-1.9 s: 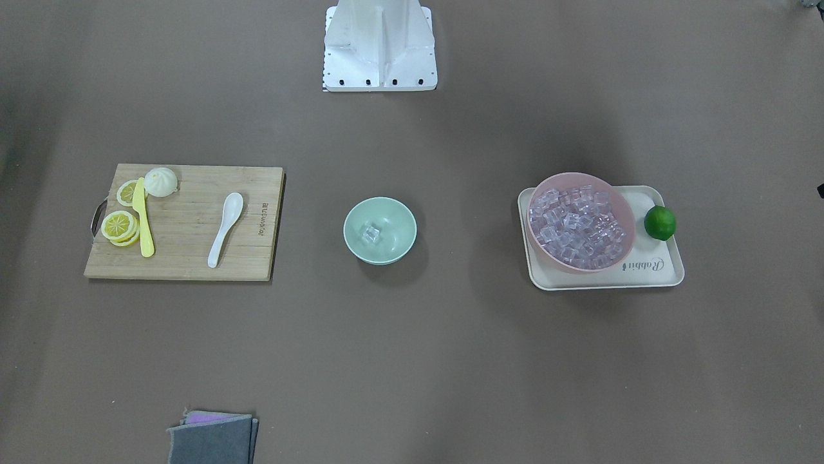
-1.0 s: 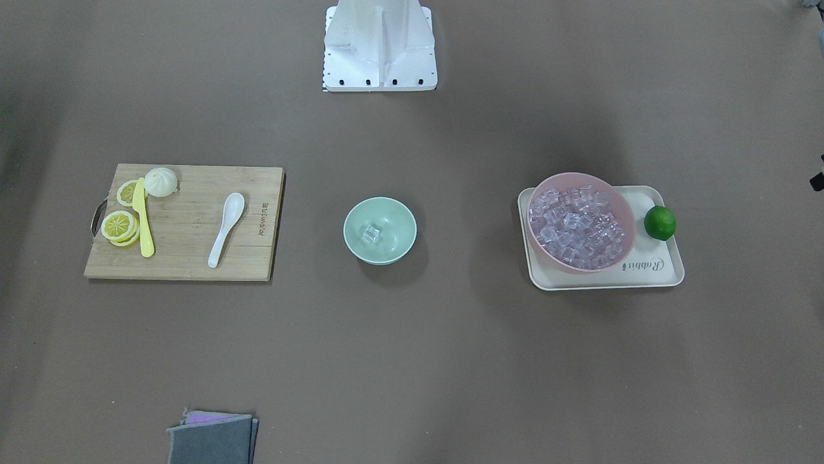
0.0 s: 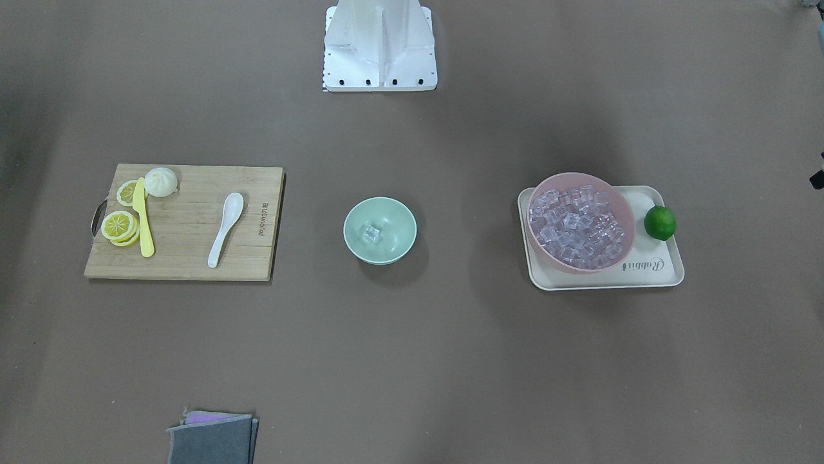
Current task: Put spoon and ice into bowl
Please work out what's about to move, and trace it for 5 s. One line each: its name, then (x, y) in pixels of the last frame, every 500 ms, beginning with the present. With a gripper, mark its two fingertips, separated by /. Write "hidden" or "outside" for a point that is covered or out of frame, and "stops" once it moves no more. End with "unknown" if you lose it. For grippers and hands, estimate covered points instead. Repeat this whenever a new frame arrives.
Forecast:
robot's left gripper: outside/(816, 185) outside/(785, 194) (735, 213)/(686, 209) (647, 216)/(601, 213) (608, 217)/(568, 215) (599, 220)/(561, 218) (603, 228)/(565, 222) (601, 228)/(561, 219) stops
robot's right gripper: outside outside outside outside (14, 235)/outside (38, 238)/outside (46, 238)/outside (58, 238)/(7, 243) (76, 240)/(25, 246) (83, 240)/(33, 246) (106, 241)/(55, 249)

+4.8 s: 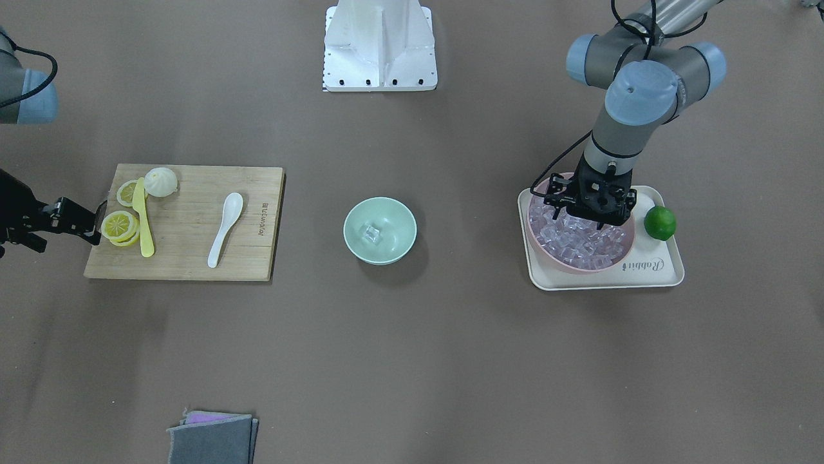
white ceramic spoon: (227, 227) (227, 227) (227, 227) (227, 227) (227, 227) (227, 227) (227, 227) (229, 227) (231, 227) (233, 227) (269, 229)
clear ice cube: (570, 222) (569, 220) (567, 219) (564, 216) (559, 212) (557, 213) (555, 215) (514, 212) (471, 208) (428, 204) (413, 215)
robot's left gripper: (597, 228)/(556, 219) (595, 226)/(558, 218) (583, 223)/(561, 218) (575, 218)/(554, 212) (570, 217)/(549, 211) (569, 219)/(547, 213) (566, 221)/(544, 214) (541, 218)/(518, 211) (488, 210)/(466, 204) (440, 209)/(418, 203) (408, 218)/(387, 212)
robot's right gripper: (97, 241)/(46, 248) (117, 243)/(66, 251) (127, 244)/(77, 252) (142, 246)/(92, 254) (179, 250)/(130, 255) (216, 242)/(171, 242) (235, 242)/(194, 240) (235, 243)/(203, 241) (228, 242)/(219, 242) (236, 242)/(227, 242) (248, 251)/(240, 251)

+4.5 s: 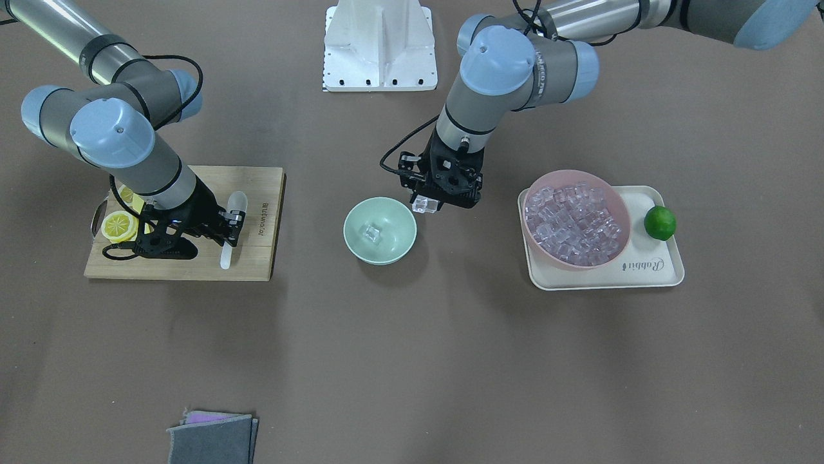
white ceramic spoon: (233, 227) (272, 229) (311, 231) (349, 233) (361, 235) (372, 236) stops
clear ice cube: (425, 204) (413, 216) (400, 228) (388, 239) stops
robot's left gripper: (437, 210)/(415, 204) (407, 219)/(386, 212) (428, 224)/(382, 208) (503, 222)/(457, 203) (554, 225)/(508, 205) (574, 227)/(528, 210) (625, 239)/(578, 223) (739, 239)/(687, 225) outside/(776, 190) outside/(812, 171) outside/(813, 168)
robot's right gripper: (236, 242)/(227, 242) (250, 252)/(242, 251) (302, 252)/(294, 250) (345, 251)/(337, 248) (363, 246)/(355, 243) (371, 246)/(344, 237) (269, 250)/(224, 243) (73, 253)/(21, 256) outside outside outside

